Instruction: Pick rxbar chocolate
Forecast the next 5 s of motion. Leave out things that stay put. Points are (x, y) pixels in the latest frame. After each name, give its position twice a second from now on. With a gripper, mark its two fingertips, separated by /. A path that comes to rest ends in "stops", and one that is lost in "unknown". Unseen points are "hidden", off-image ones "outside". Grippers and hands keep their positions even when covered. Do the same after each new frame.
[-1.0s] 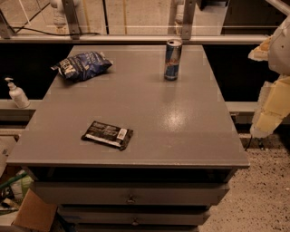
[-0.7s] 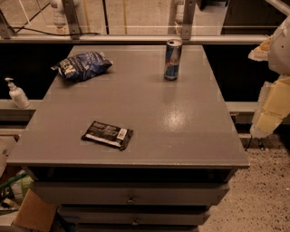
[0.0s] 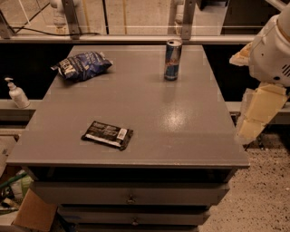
black chocolate RXBAR: (108, 135) (108, 135) (108, 135) (108, 135) (108, 135) (108, 135) (108, 135) (108, 135) (108, 135) (108, 133) (107, 126)
robot gripper: (242, 141)/(231, 61) (211, 149)/(202, 69) (192, 150)/(188, 69) (173, 146)/(173, 69) (137, 141)/(141, 74) (111, 148)/(122, 85) (102, 151)/(115, 93) (101, 153)/(114, 99) (101, 155)/(113, 106) (103, 148)/(113, 112) (106, 135)/(112, 116)

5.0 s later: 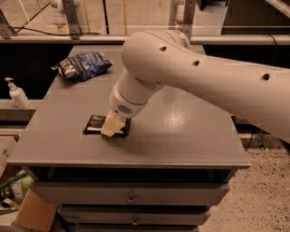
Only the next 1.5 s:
black chocolate RXBAR: (107, 126) (114, 118) (122, 108) (127, 99)
robot gripper: (106, 135)/(112, 116) (113, 127)/(119, 109) (120, 115)/(126, 99) (125, 106)/(130, 91)

